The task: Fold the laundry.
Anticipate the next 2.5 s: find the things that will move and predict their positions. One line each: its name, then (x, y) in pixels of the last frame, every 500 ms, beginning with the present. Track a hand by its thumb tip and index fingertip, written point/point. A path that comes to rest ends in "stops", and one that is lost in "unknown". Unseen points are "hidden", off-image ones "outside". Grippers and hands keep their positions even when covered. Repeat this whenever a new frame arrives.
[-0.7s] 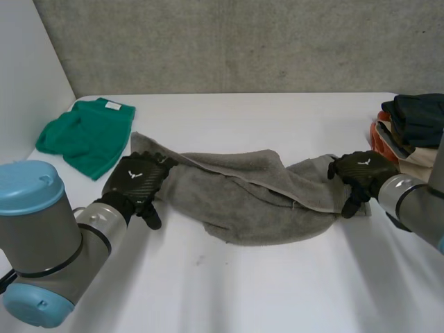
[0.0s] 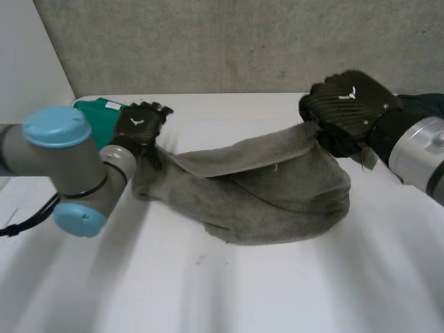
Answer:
gray towel: (257, 187) (258, 144) (238, 60) (219, 154) (223, 165) (225, 167)
left robot hand: (158, 167)/(171, 112) (160, 164)/(169, 142) outside (130, 189)/(132, 170) (112, 195)/(117, 176) (105, 191)/(109, 175)
right robot hand: (321, 138)/(309, 123) (340, 73)/(329, 54) outside (314, 175)/(306, 161) (326, 195)/(316, 168) (336, 209)/(324, 176)

